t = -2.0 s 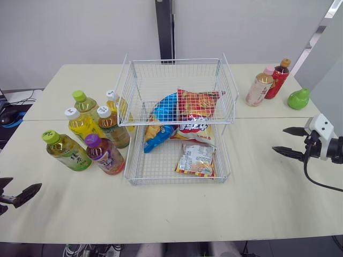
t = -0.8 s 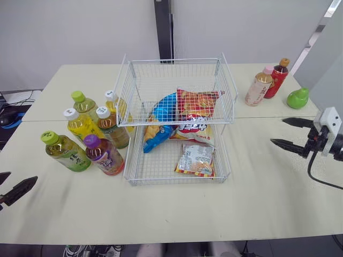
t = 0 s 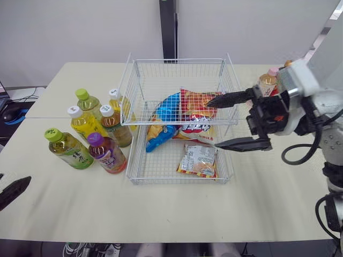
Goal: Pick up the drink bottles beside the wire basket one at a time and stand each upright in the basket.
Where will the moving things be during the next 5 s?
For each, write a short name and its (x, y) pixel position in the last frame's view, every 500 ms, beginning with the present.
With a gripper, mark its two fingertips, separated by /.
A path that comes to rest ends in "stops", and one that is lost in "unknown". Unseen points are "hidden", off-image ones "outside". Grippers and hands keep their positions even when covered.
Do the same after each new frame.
green tea bottle with green cap: (71, 150) (67, 153) (67, 153) (65, 117) (63, 80) (61, 44) (166, 28) (197, 51) (202, 56) stops
bright yellow bottle with white cap: (89, 127) (86, 129) (86, 129) (86, 128) (86, 127) (87, 126) (81, 128) hidden hidden (81, 128) (83, 127)
pale green plum drink bottle: (92, 108) (88, 110) (88, 110) (88, 109) (89, 107) (89, 106) (83, 108) hidden hidden (83, 108) (85, 107)
black tea bottle with purple cap: (108, 154) (104, 155) (104, 155) (105, 155) (105, 154) (106, 153) (100, 156) stops
amber tea bottle with dark green label: (117, 127) (113, 128) (113, 128) (114, 128) (114, 127) (115, 126) (109, 128) hidden hidden (109, 127) (111, 127)
golden yellow bottle with white cap: (123, 110) (120, 111) (120, 111) (120, 110) (121, 109) (121, 108) (116, 109) hidden hidden (115, 109) (117, 109)
left gripper: (3, 174)/(31, 177) (21, 125)/(48, 131) (35, 128)/(62, 134) (35, 85)/(57, 91) (35, 43)/(52, 47) (35, 0)/(47, 3) (163, 0)/(174, 0) (201, 14)/(211, 23) (179, 10)/(192, 17) (141, 2)/(159, 4) (53, 42)/(78, 55)
right gripper: (206, 105)/(214, 145) (198, 115)/(207, 156) (198, 117)/(207, 159) (210, 110)/(214, 149) (222, 102)/(222, 139) (234, 94)/(229, 129) (245, 87)/(233, 119) (252, 92)/(235, 120) (253, 85)/(235, 114) (252, 75)/(234, 105) (220, 80)/(214, 115)

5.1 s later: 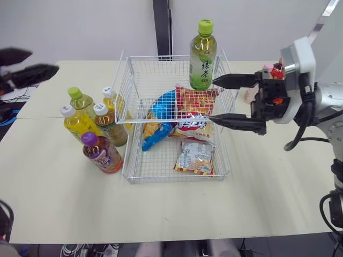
green tea bottle with green cap: (203, 58) (206, 59) (202, 58) (202, 58) (202, 58) (206, 58) (204, 58) (198, 56) stops
bright yellow bottle with white cap: (83, 127) (87, 125) (83, 127) (83, 127) (80, 129) (68, 56) (97, 32) (157, 52) (168, 57) stops
left gripper: (33, 52)/(59, 68) (18, 114)/(43, 119) (53, 99)/(79, 103) (66, 105)/(86, 109) (67, 108)/(82, 111) (46, 36)/(58, 37) (80, 7)/(92, 9) (156, 18)/(167, 25) (162, 9)/(175, 21) (118, 6)/(136, 20) (41, 50)/(63, 57)
right gripper: (212, 82)/(208, 118) (200, 90)/(202, 127) (200, 94)/(202, 131) (201, 98)/(203, 135) (205, 93)/(207, 131) (217, 82)/(213, 117) (228, 77)/(219, 110) (236, 78)/(224, 109) (239, 75)/(225, 107) (232, 74)/(220, 108) (215, 81)/(207, 117)

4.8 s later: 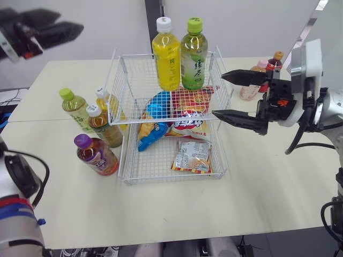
pale green plum drink bottle: (78, 110) (84, 108) (86, 108) (83, 108) (83, 108) (75, 103) (59, 73) (107, 29) (127, 48) (132, 56) (131, 56)
left gripper: (61, 14)/(84, 27) (11, 103)/(31, 102) (12, 114)/(39, 118) (53, 88)/(77, 93) (66, 85)/(87, 88) (66, 80)/(78, 82) (45, 44)/(58, 46) (97, 7)/(108, 8) (126, 14)/(136, 19) (130, 11)/(148, 22) (73, 1)/(96, 18)
right gripper: (221, 76)/(212, 112) (206, 88)/(201, 124) (203, 90)/(197, 125) (193, 89)/(187, 124) (193, 88)/(187, 123) (195, 88)/(188, 123) (205, 83)/(196, 118) (210, 83)/(200, 117) (215, 79)/(202, 112) (216, 78)/(203, 111) (217, 78)/(205, 112)

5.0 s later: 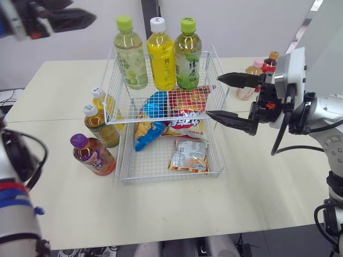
green tea bottle with green cap: (188, 57) (191, 58) (197, 62) (196, 62) (195, 62) (196, 61) (197, 60) (196, 59) (194, 59) (191, 58) (187, 58)
bright yellow bottle with white cap: (161, 58) (165, 59) (172, 62) (171, 62) (169, 62) (170, 61) (172, 60) (170, 60) (167, 59) (164, 59) (160, 59)
pale green plum drink bottle: (131, 56) (135, 57) (143, 59) (142, 59) (140, 59) (141, 59) (142, 58) (141, 58) (138, 57) (135, 56) (131, 57)
black tea bottle with purple cap: (94, 156) (97, 154) (104, 152) (103, 152) (102, 153) (78, 137) (76, 67) (105, 37) (140, 53) (175, 68) (185, 75)
amber tea bottle with dark green label: (102, 128) (106, 127) (113, 125) (111, 126) (110, 126) (111, 126) (111, 126) (110, 126) (108, 126) (105, 127) (102, 128)
golden yellow bottle with white cap: (108, 109) (111, 109) (118, 108) (118, 108) (117, 109) (117, 108) (117, 108) (116, 108) (114, 108) (111, 109) (108, 110)
left gripper: (73, 1)/(96, 18) (42, 92)/(64, 111) (51, 140)/(77, 150) (71, 132)/(97, 141) (88, 128)/(110, 133) (66, 110)/(80, 115) (51, 39)/(64, 41) (79, 3)/(93, 7) (126, 9)/(142, 19) (173, 14)/(190, 31) (143, 0)/(162, 2)
right gripper: (217, 78)/(205, 112) (197, 94)/(197, 134) (181, 110)/(187, 153) (184, 109)/(189, 151) (187, 109)/(192, 151) (196, 106)/(199, 146) (210, 97)/(209, 134) (221, 93)/(216, 127) (228, 93)/(221, 126) (236, 93)/(226, 125) (238, 88)/(228, 122)

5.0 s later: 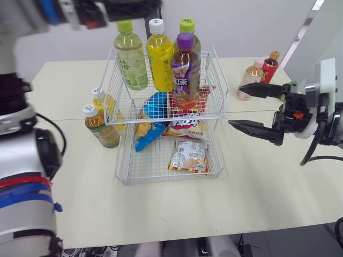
amber tea bottle with dark green label: (102, 128) (102, 128) (108, 126) (107, 126) (106, 127) (105, 127) (103, 128) (77, 88) (87, 32) (151, 57) (161, 70)
left gripper: (143, 0)/(162, 2) (30, 49)/(59, 61) (13, 119)/(42, 126) (54, 108)/(81, 113) (81, 101)/(104, 106) (87, 103)/(105, 106) (91, 104)/(104, 107) (58, 58)/(72, 62) (58, 1)/(71, 2) (153, 7)/(164, 16) (165, 24)/(178, 35)
right gripper: (238, 88)/(228, 122) (207, 95)/(203, 133) (188, 105)/(186, 144) (192, 98)/(188, 136) (194, 94)/(188, 132) (194, 95)/(188, 132) (192, 94)/(187, 132) (190, 87)/(184, 124) (199, 80)/(190, 117) (233, 85)/(222, 117) (241, 79)/(229, 114)

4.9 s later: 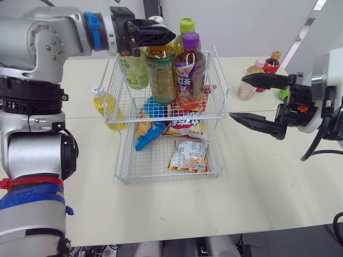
amber tea bottle with dark green label: (161, 69) (163, 74) (164, 74) (165, 75) (165, 75) (165, 76) (166, 76) (166, 75) (166, 74) (162, 74) (159, 75)
golden yellow bottle with white cap: (109, 109) (109, 109) (111, 109) (112, 109) (112, 109) (112, 109) (103, 101) (93, 91) (89, 70) (112, 32) (129, 70)
left gripper: (165, 25)/(176, 36) (168, 19)/(185, 34) (94, 46)/(116, 59) (38, 68)/(65, 80) (57, 75)/(83, 84) (76, 82)/(100, 88) (77, 73)/(98, 78) (73, 60)/(90, 66) (75, 40)/(89, 44) (103, 5)/(114, 7) (128, 28)/(139, 38)
right gripper: (241, 79)/(229, 114) (242, 79)/(230, 115) (229, 88)/(219, 123) (218, 95)/(209, 130) (217, 95)/(207, 130) (215, 95)/(204, 130) (213, 96)/(203, 130) (211, 96)/(201, 131) (209, 97)/(200, 132) (206, 97)/(197, 131) (214, 87)/(201, 120)

